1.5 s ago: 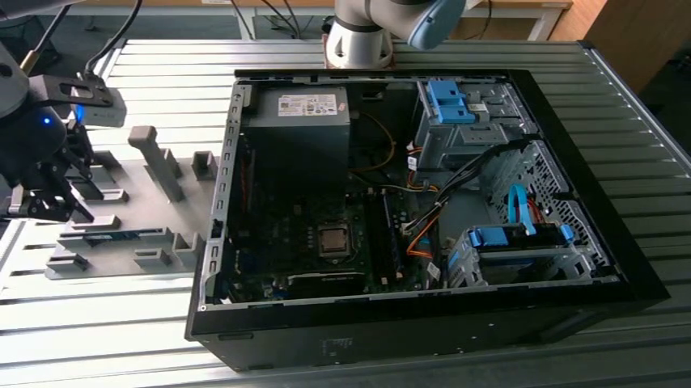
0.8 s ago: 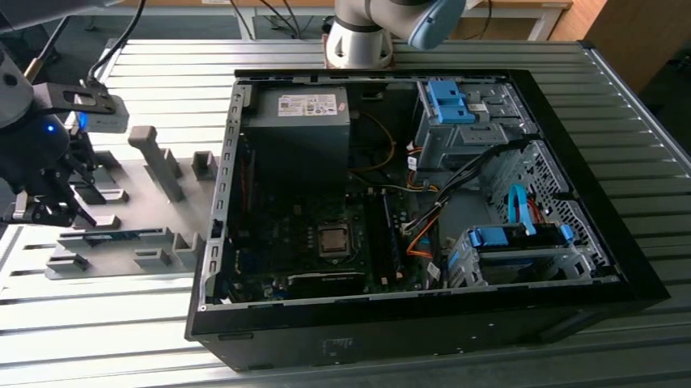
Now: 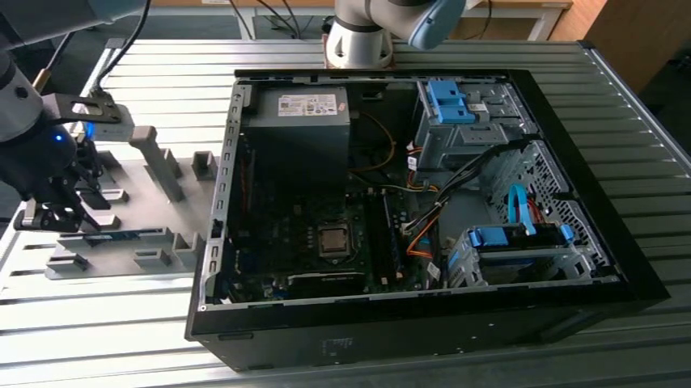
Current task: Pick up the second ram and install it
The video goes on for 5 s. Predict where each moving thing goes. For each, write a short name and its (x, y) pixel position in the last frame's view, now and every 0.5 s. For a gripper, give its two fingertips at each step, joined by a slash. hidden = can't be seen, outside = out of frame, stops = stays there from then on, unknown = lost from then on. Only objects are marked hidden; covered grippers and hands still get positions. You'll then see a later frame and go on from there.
gripper: (104, 212)/(96, 233) (106, 216)/(98, 236) (108, 218)/(100, 238) (109, 220)/(101, 240) (111, 222)/(103, 243) (113, 225)/(105, 245) (112, 230)/(106, 244) stops

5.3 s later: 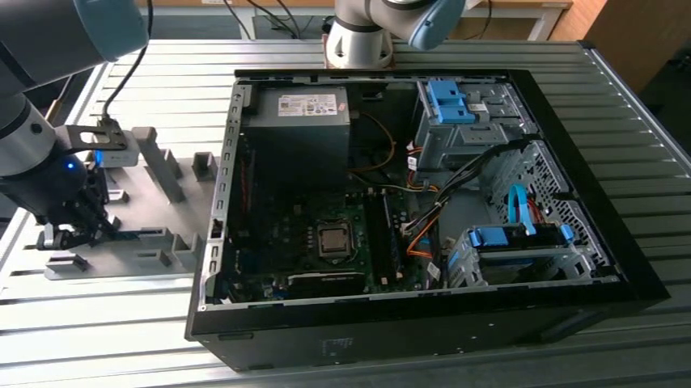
green RAM stick: (113, 236) (113, 236) (113, 236) (112, 235) (109, 233) (106, 230) (103, 228) (100, 225) stops
gripper: (110, 237)/(109, 240) (110, 237)/(109, 239) (110, 237)/(109, 239) (109, 236)/(108, 238) (107, 234)/(106, 236) (104, 231)/(103, 234) (102, 229)/(101, 231) (99, 226)/(98, 228) stops

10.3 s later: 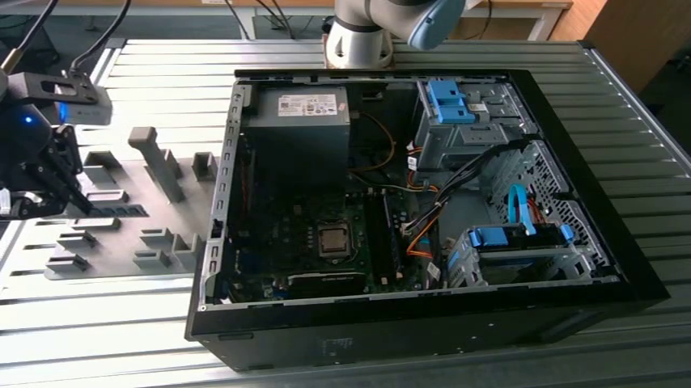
green RAM stick: (90, 212) (88, 211) (87, 209) (85, 207) (84, 205) (82, 203) (80, 201) (79, 200) (78, 198) stops
gripper: (86, 213)/(85, 216) (85, 212)/(83, 215) (82, 210)/(81, 212) (81, 208)/(79, 211) (79, 207)/(78, 209) (77, 205)/(76, 208) (76, 203)/(74, 206) (74, 202)/(73, 204) (72, 200)/(71, 203) stops

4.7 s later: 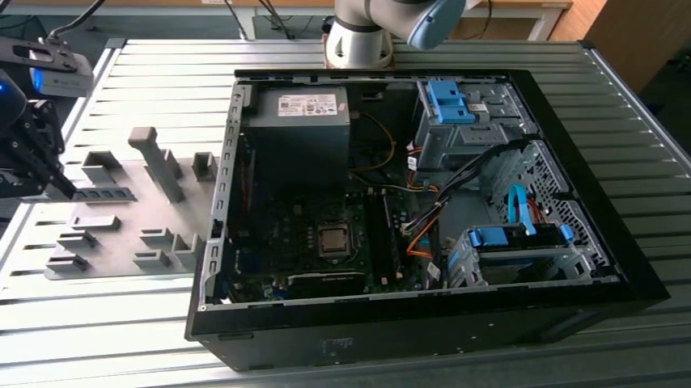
green RAM stick: (76, 195) (74, 194) (72, 192) (69, 190) (67, 187) (64, 185) (62, 182) (58, 178) (54, 173) (48, 168) (42, 163)
gripper: (70, 197)/(68, 200) (68, 195)/(66, 198) (66, 193)/(64, 196) (64, 191)/(62, 194) (62, 189)/(60, 192) (59, 187)/(58, 190) (56, 184)/(55, 187) (53, 181)/(51, 184) (49, 176)/(47, 179) (43, 171)/(42, 174) (38, 166)/(36, 169)

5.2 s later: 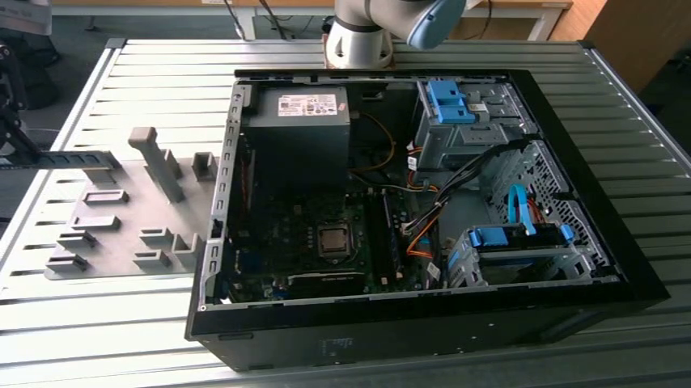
green RAM stick: (40, 161) (35, 155) (29, 149) (24, 143) (18, 138) (14, 131) (13, 128) (16, 128) (24, 128) (34, 127) (40, 127)
gripper: (36, 164)/(34, 167) (30, 159)/(29, 161) (25, 153)/(23, 156) (19, 148)/(18, 151) (13, 142)/(11, 144) (7, 135)/(5, 138) (5, 134)/(3, 137) (8, 133)/(6, 136) (18, 133)/(16, 136) (28, 133)/(27, 136) (38, 133)/(36, 136)

